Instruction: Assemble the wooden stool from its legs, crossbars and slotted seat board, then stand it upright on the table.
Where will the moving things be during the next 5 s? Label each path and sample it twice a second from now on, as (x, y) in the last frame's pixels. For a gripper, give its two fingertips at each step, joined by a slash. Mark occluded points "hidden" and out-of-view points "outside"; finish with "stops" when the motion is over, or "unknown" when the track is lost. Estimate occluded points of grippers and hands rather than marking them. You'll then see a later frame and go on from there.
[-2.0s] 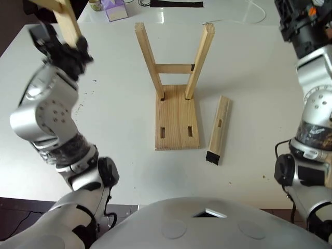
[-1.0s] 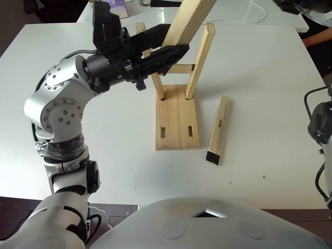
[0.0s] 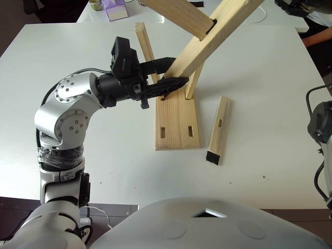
wooden stool seat with two legs and crossbar: (177, 94) (177, 94) (177, 94) (177, 94) (176, 94) (169, 93) (170, 87) stops
wooden leg with attached crossbar: (204, 33) (205, 32) (206, 57) (207, 82) (207, 103) (198, 112) (195, 102) stops
slotted wooden leg with black tip: (218, 130) (218, 130) (218, 130) (218, 130) (218, 130) (218, 130) (218, 130) (218, 130) (222, 128) (230, 123) (230, 124)
left gripper: (177, 59)/(189, 79) (165, 67)/(175, 86) (142, 74)/(152, 82) (118, 80)/(129, 79) (101, 85)/(113, 78) (113, 90)/(125, 83) (104, 91)/(116, 84) (96, 107)/(107, 99) (97, 120)/(108, 110) stops
right gripper: outside outside outside outside (209, 83)/(212, 98) (196, 98)/(199, 115) (203, 64)/(201, 88) (216, 120)/(219, 143) (206, 137)/(212, 159) (229, 114)/(230, 133) (239, 106)/(233, 119)

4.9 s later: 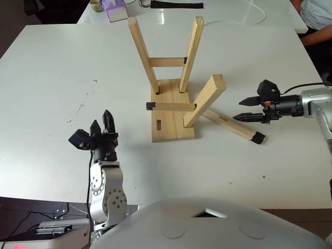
slotted wooden leg with black tip: (230, 123) (231, 124) (231, 124) (268, 14) (251, 4) (247, 12) (230, 21) (210, 26) (209, 19) (199, 21) (152, 63)
left gripper: (95, 119)/(106, 109) (95, 121)/(106, 111) (95, 123)/(105, 113) (73, 34)/(85, 22) outside outside outside outside outside outside outside
right gripper: (239, 104)/(232, 117) (242, 114)/(237, 126) (245, 124)/(241, 135) (270, 24)/(261, 22) (262, 0)/(250, 0) (253, 10)/(243, 33) (239, 30)/(233, 58) (228, 44)/(226, 72) (227, 36)/(227, 64) (226, 30)/(228, 58) outside

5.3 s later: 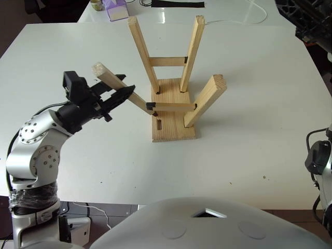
wooden stool seat with two legs and crossbar: (171, 87) (175, 89) (175, 89) (175, 89) (175, 89) (173, 85) (170, 80) (172, 75) (179, 72) (183, 70) (184, 68)
wooden leg with attached crossbar: (196, 102) (212, 100) (213, 99) (213, 99) (213, 99) (203, 96) (201, 88) (204, 81) (209, 78) stops
slotted wooden leg with black tip: (123, 89) (134, 109) (139, 107) (137, 105) (142, 109) (140, 102) (146, 96) (151, 90) (157, 86) (160, 84) (159, 83)
left gripper: (126, 76)/(135, 86) (137, 97)/(146, 110) (144, 96)/(151, 109) (143, 94)/(148, 109) (149, 100)/(154, 114) (147, 93)/(151, 108) (153, 87)/(157, 102) (158, 81)/(162, 95) (164, 77)/(169, 90) stops
right gripper: outside (276, 0)/(269, 0) (277, 0)/(270, 10) (278, 11)/(269, 22) (276, 13)/(268, 23) (262, 28)/(251, 40) outside (163, 47)/(160, 49) (170, 47)/(167, 49) (189, 39)/(187, 41) (214, 52)/(212, 54)

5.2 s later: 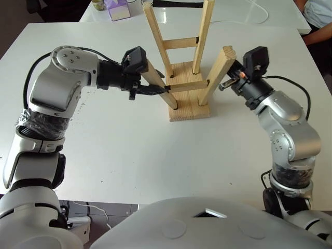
wooden stool seat with two legs and crossbar: (184, 68) (183, 71) (184, 72) (185, 71) (184, 71) (184, 71) (184, 71) (185, 70) (188, 77) (202, 95) (221, 108)
wooden leg with attached crossbar: (209, 78) (208, 82) (211, 84) (212, 82) (208, 83) (208, 83) (208, 83) (210, 83) (196, 92) (170, 113) (170, 123)
slotted wooden leg with black tip: (158, 82) (156, 85) (159, 87) (162, 85) (156, 82) (156, 82) (157, 82) (159, 82) (152, 80) (148, 78) (166, 80)
left gripper: (165, 77)/(168, 91) (163, 80)/(166, 94) (162, 71)/(168, 90) (161, 56)/(171, 81) outside outside outside outside (146, 120)/(148, 122) (141, 109)/(143, 110) (129, 113)/(131, 114)
right gripper: (224, 57)/(222, 59) (226, 57)/(224, 59) (237, 57)/(235, 59) (252, 46)/(249, 48) (251, 30)/(248, 32) outside outside outside (200, 87)/(199, 89) (186, 118)/(185, 121) (190, 132)/(190, 134)

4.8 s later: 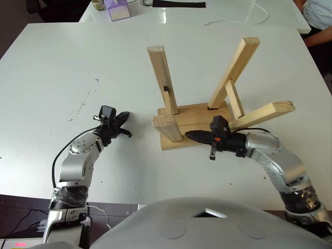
wooden stool seat with two legs and crossbar: (218, 106) (226, 110) (225, 106) (224, 107) (224, 107) (224, 107) (221, 107) (217, 106) (218, 106) (201, 106) (202, 107)
wooden leg with attached crossbar: (167, 122) (175, 125) (191, 128) (192, 129) (193, 131) (194, 131) (193, 130) (189, 128) (174, 124) (142, 116) (143, 117)
slotted wooden leg with black tip: (163, 79) (172, 81) (168, 86) (167, 87) (167, 89) (167, 89) (164, 89) (162, 88) (164, 81) (148, 74) (148, 75)
left gripper: (128, 112)/(130, 113) (132, 115)/(134, 116) (134, 123)/(135, 125) (151, 131)/(153, 133) (168, 140)/(170, 141) (167, 139)/(169, 141) (165, 140)/(166, 142) (160, 138)/(161, 140) (161, 135)/(163, 137) (143, 128)/(144, 130) (143, 131)/(144, 133)
right gripper: (185, 133)/(185, 135) (198, 131)/(197, 133) outside outside (272, 47)/(270, 49) (250, 109)/(248, 112) (247, 126)/(246, 128) (252, 128)/(251, 129) (237, 124)/(236, 126) (220, 129)/(219, 131) (220, 131)/(220, 133)

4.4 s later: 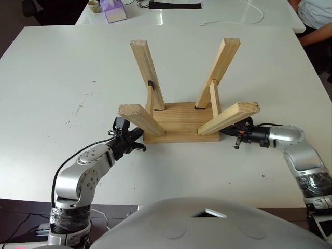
wooden stool seat with two legs and crossbar: (201, 106) (202, 107) (202, 108) (202, 107) (200, 102) (197, 97) (196, 100) stops
wooden leg with attached crossbar: (142, 116) (142, 117) (143, 118) (144, 115) (146, 94) (148, 73) (152, 72) (153, 72) (153, 72) (156, 71) (153, 73)
slotted wooden leg with black tip: (148, 74) (148, 75) (148, 76) (149, 76) (151, 75) (154, 73) (157, 74) (158, 74) (158, 74) (160, 73) (158, 74)
left gripper: (143, 128)/(144, 130) (143, 131)/(144, 133) (143, 134)/(145, 136) (143, 135)/(144, 137) (139, 128)/(140, 130) (135, 121)/(137, 123) (120, 114)/(121, 116) (123, 125)/(126, 129) (128, 116)/(137, 130) (143, 109)/(148, 126) (147, 114)/(152, 129)
right gripper: (219, 129)/(219, 131) (220, 131)/(220, 133) (221, 132)/(220, 134) (223, 132)/(222, 135) (229, 125)/(227, 128) (234, 118)/(233, 122) (242, 112)/(241, 114) (236, 117)/(234, 123) (230, 118)/(227, 133) (218, 116)/(215, 131) (217, 116)/(214, 130)

